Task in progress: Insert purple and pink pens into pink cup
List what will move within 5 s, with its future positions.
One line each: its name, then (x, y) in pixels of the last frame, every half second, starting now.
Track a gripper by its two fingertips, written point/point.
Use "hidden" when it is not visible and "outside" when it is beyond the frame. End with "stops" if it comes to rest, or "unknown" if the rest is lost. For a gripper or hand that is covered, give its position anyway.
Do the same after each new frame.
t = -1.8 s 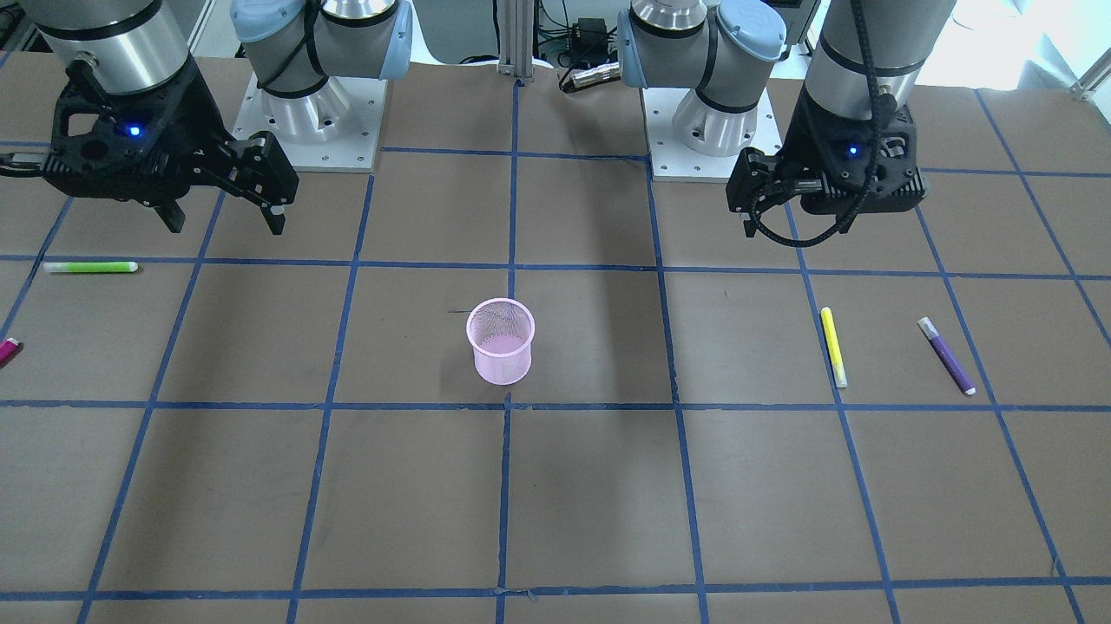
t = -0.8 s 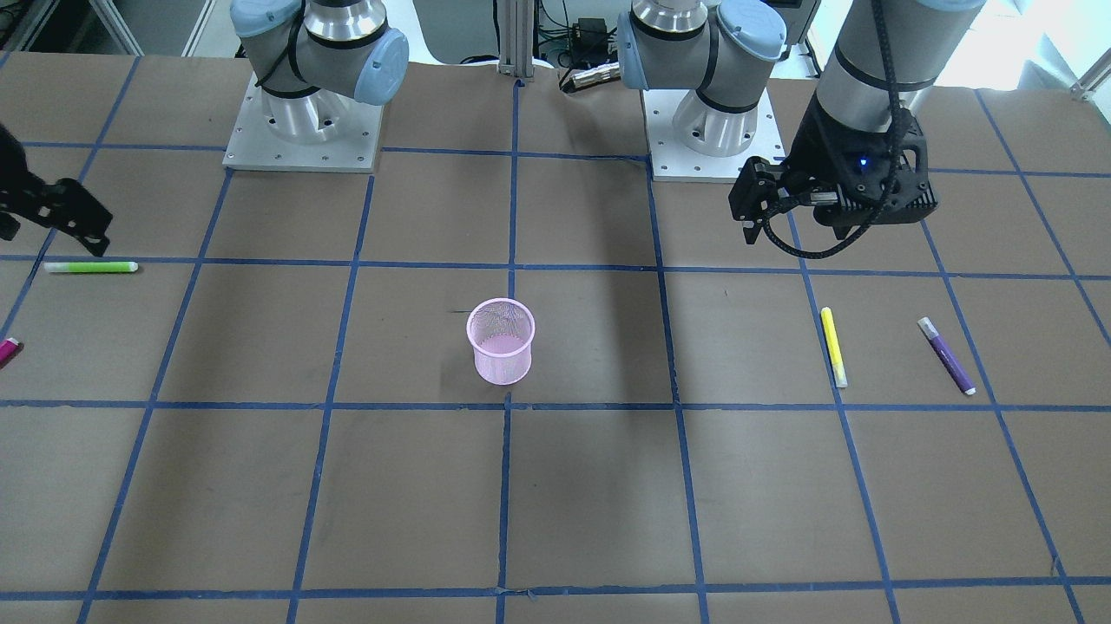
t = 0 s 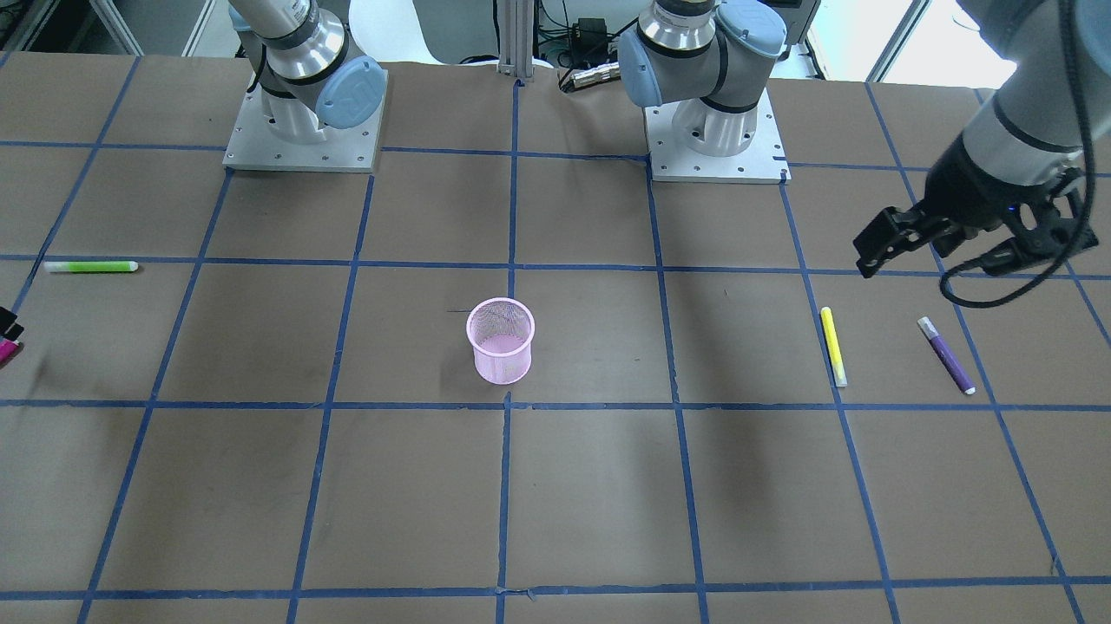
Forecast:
pink pen: (0, 362) (0, 362) (0, 362) (0, 362) (0, 365) (46, 373) (167, 385) (356, 344) (491, 298) (515, 298) (517, 308)
robot's left gripper: (934, 253)/(864, 271) (1013, 293)/(956, 317) (1022, 323)/(971, 346) (1013, 343)/(967, 366) (1000, 360)/(957, 382) (982, 367)/(947, 386) (976, 369)/(944, 386) (968, 371)/(941, 385) (958, 375)/(945, 381) (966, 376)/(958, 380) (982, 376)/(974, 380)
robot's right gripper: (16, 333)/outside (13, 353)/outside (22, 358)/outside (18, 358)/outside (9, 350)/outside (30, 348)/(20, 344) (197, 356)/(188, 351) (413, 316)/(406, 309) (520, 271)/(515, 263) (545, 277)/(540, 268) (547, 281)/(542, 272)

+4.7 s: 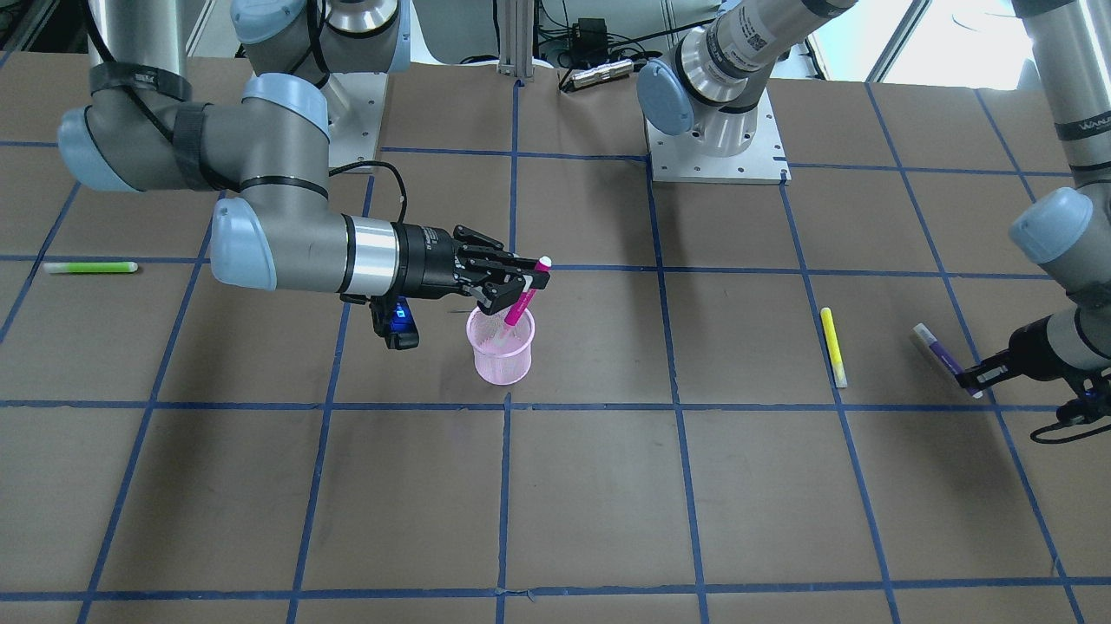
pink pen: (521, 302) (514, 314) (508, 326) (503, 335) stops
purple pen: (948, 361) (945, 366) (943, 371) (916, 373) (832, 369) (702, 363) (574, 357) (549, 356) (525, 354) (505, 353) (498, 352)
robot's left gripper: (973, 376)/(965, 380) (990, 378)/(981, 381) (988, 387)/(978, 392) (914, 394)/(903, 398) (817, 379)/(805, 384) (691, 371)/(679, 375) (586, 362)/(575, 366) (540, 358)/(529, 362) (521, 362)/(511, 366) (512, 365)/(500, 370) (515, 359)/(482, 372)
robot's right gripper: (548, 281)/(543, 272) (546, 280)/(541, 271) (517, 321)/(500, 288) (406, 364)/(367, 321) (305, 288)/(233, 261) (287, 242)/(202, 228) (271, 244)/(179, 237) (260, 238)/(163, 239) stops

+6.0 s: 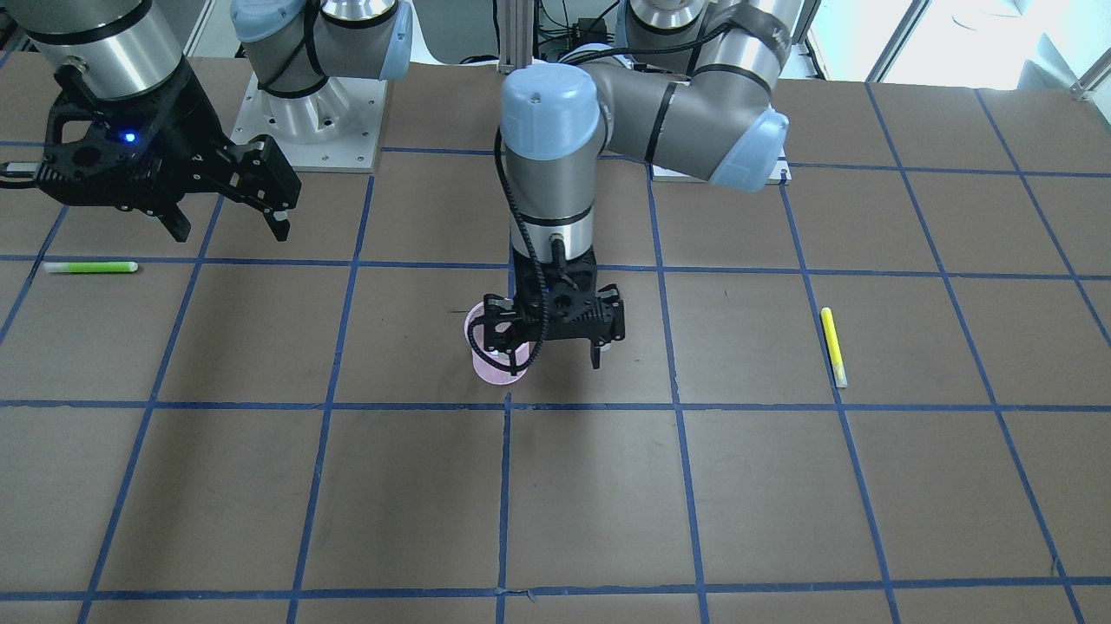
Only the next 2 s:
robot's left gripper: (588, 363)/(514, 370) (673, 364)/(598, 365) (743, 319)/(667, 317) (803, 257)/(727, 258) (807, 230)/(732, 232)

